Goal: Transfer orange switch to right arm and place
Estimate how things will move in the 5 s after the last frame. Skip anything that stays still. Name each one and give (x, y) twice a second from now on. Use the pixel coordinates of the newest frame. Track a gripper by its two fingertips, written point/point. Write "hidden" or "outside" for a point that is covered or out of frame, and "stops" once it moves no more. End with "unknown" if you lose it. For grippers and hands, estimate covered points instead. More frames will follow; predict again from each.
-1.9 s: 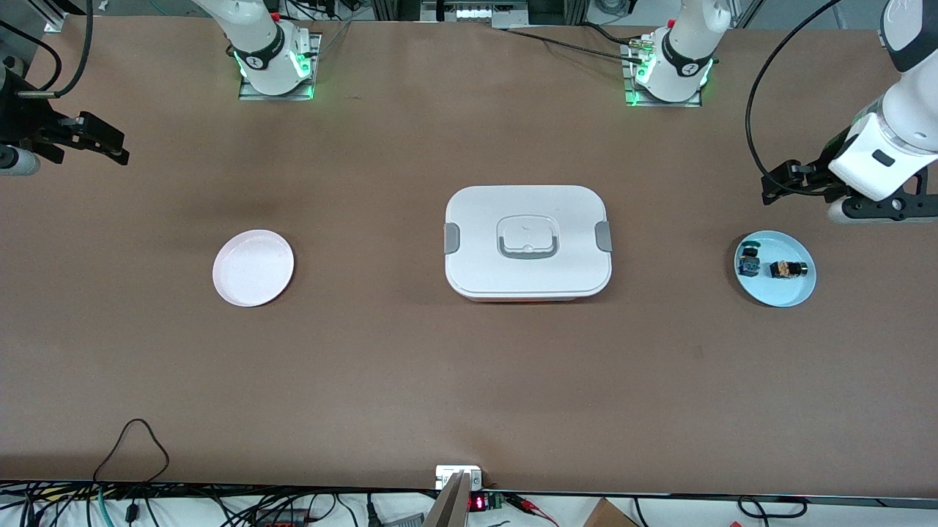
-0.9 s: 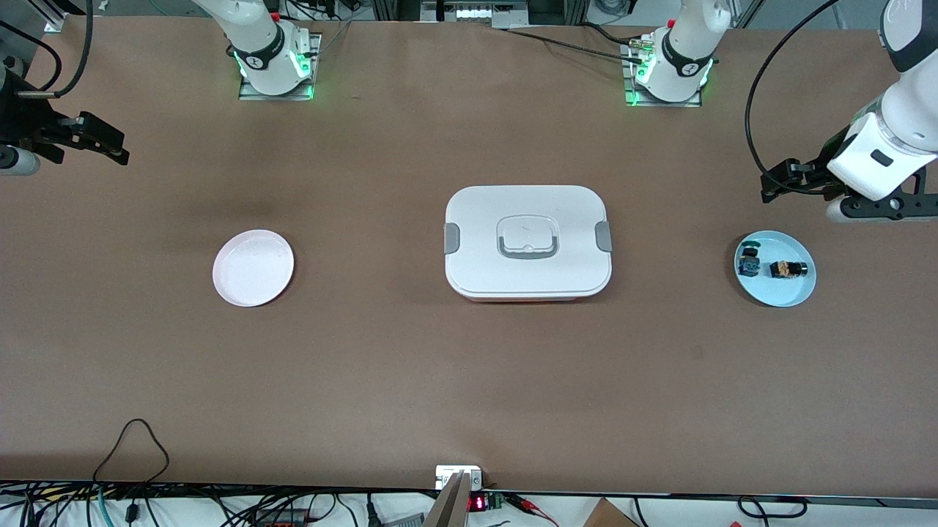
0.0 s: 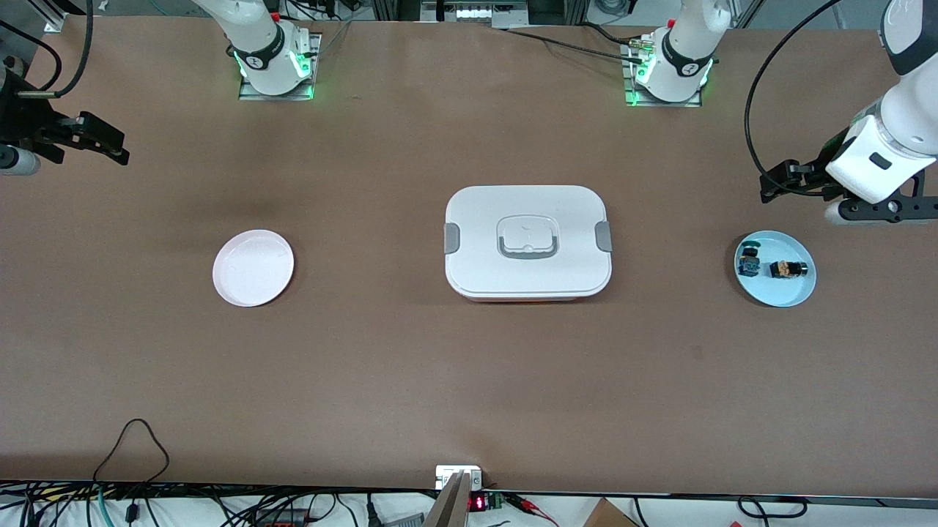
orange and black switch: (788, 269) (788, 269) (788, 269) (788, 269) (788, 269) (788, 269) (788, 269) (788, 269) (788, 269) (795, 264) (805, 256)
robot's left gripper: (764, 198)/(821, 196) (766, 198)/(821, 195) (795, 216)/(845, 212) (789, 244)/(833, 241) (792, 259)/(834, 258) (784, 269)/(824, 269) (777, 269)/(815, 269) (773, 268)/(811, 268) (772, 270)/(804, 271) (776, 273)/(805, 273) (791, 259)/(822, 262)

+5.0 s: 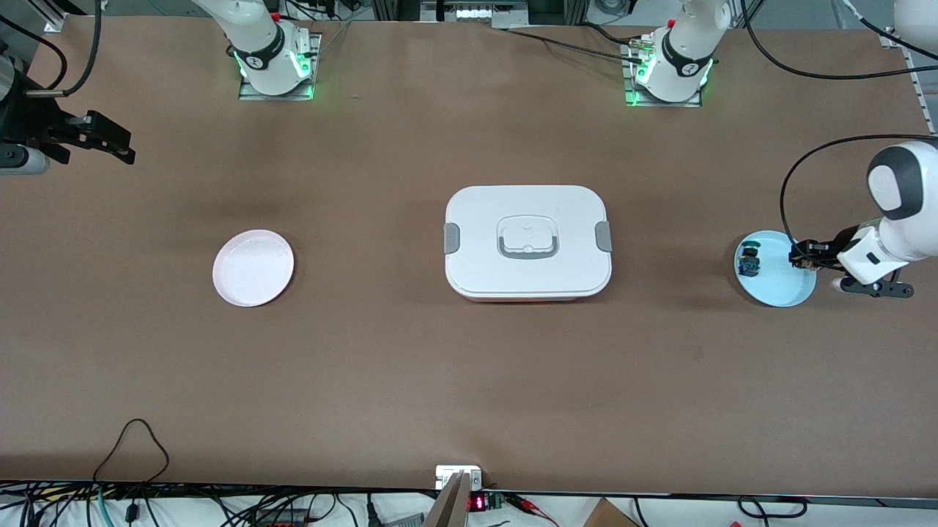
orange and black switch: (806, 256) (772, 241) (724, 236) (657, 228) (592, 214) (516, 196) (455, 188) (438, 187) (429, 187) stops
robot's left gripper: (792, 258)/(822, 262) (759, 236)/(788, 246) (711, 223)/(725, 246) (653, 211)/(653, 242) (589, 192)/(582, 231) (510, 176)/(502, 216) (441, 167)/(440, 209) (431, 170)/(432, 211) (415, 166)/(418, 207) stops
robot's right gripper: (70, 158)/(130, 159) (73, 158)/(132, 159) (76, 161)/(135, 161) (91, 162)/(148, 161) (185, 162)/(226, 149) (284, 181)/(308, 166) (338, 192)/(337, 184) (375, 194)/(369, 185) (422, 182)/(419, 173) (425, 188)/(423, 177) (414, 196)/(409, 186)

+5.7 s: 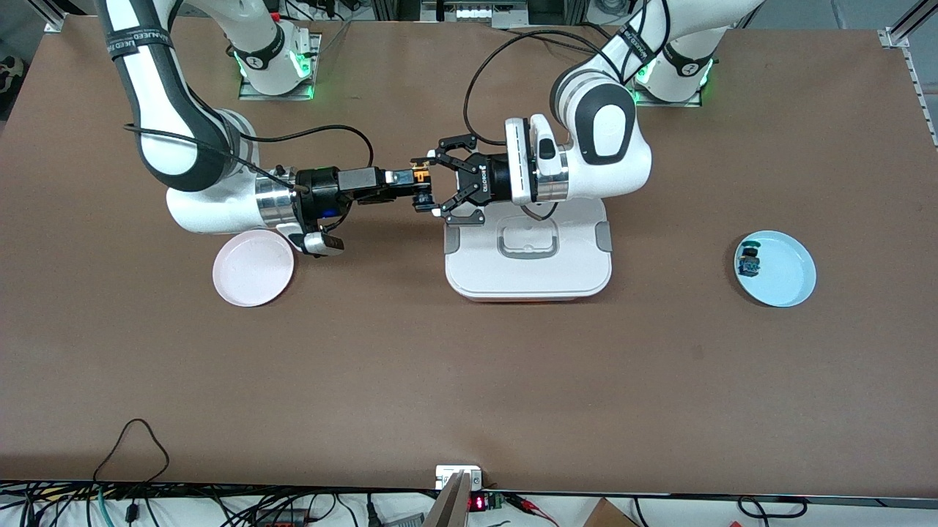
orange and black switch: (422, 187) (422, 187) (422, 187) (422, 187) (422, 185) (412, 182) (363, 185) (326, 186) (292, 206) (258, 226) (228, 245)
robot's left gripper: (411, 166)/(415, 207) (411, 166)/(415, 207) (411, 166)/(414, 207) (413, 161)/(418, 212) (416, 160)/(422, 216) (422, 152)/(428, 211) (459, 157)/(460, 216) (481, 156)/(482, 212) (514, 157)/(523, 204) (598, 164)/(618, 204) (669, 172)/(712, 201)
robot's right gripper: (420, 186)/(416, 176) (422, 184)/(418, 174) (426, 183)/(425, 177) (427, 182)/(425, 175) (427, 181)/(426, 174) (418, 181)/(416, 173) (366, 185)/(364, 176) (328, 187)/(331, 177) (274, 192)/(282, 178) (211, 235)/(221, 217) (219, 253)/(227, 236)

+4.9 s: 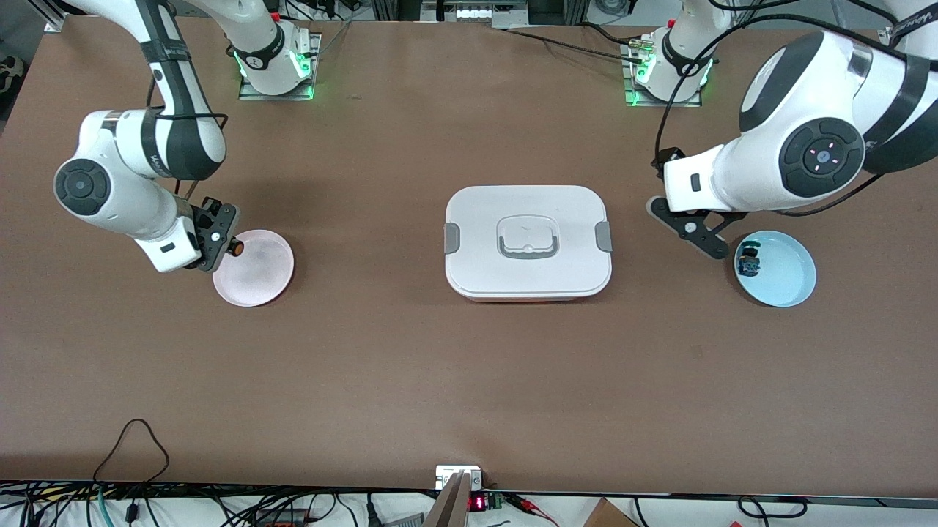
orange and black switch: (227, 244) (237, 248) (245, 253) stops
robot's left gripper: (663, 172)/(705, 203) (691, 162)/(745, 181) (730, 177)/(790, 183) (771, 204)/(832, 208) (777, 200)/(838, 206) (774, 195)/(835, 201) (773, 194)/(834, 200) (774, 194)/(835, 200) (777, 196)/(839, 202) stops
robot's right gripper: (218, 252)/(225, 234) (231, 257)/(237, 240) (238, 261)/(242, 245) (243, 267)/(248, 251) (239, 274)/(247, 244) (211, 284)/(222, 241) (184, 278)/(208, 233) (178, 236)/(221, 208) (167, 201)/(219, 197) (62, 206)/(122, 211) (61, 206)/(115, 212)

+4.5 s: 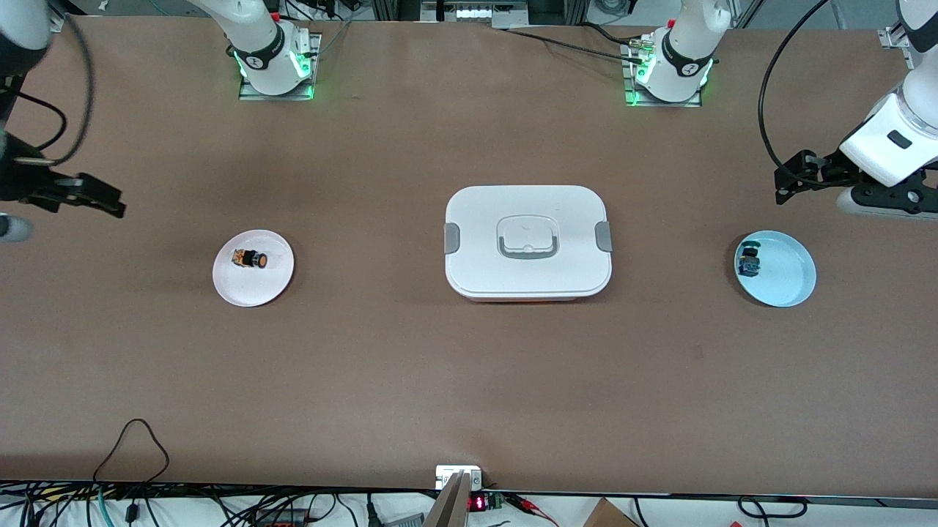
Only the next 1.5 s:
robot's right gripper: (60, 206)/(120, 211) (62, 206)/(116, 212) (67, 189)/(122, 193) (66, 188)/(121, 191)

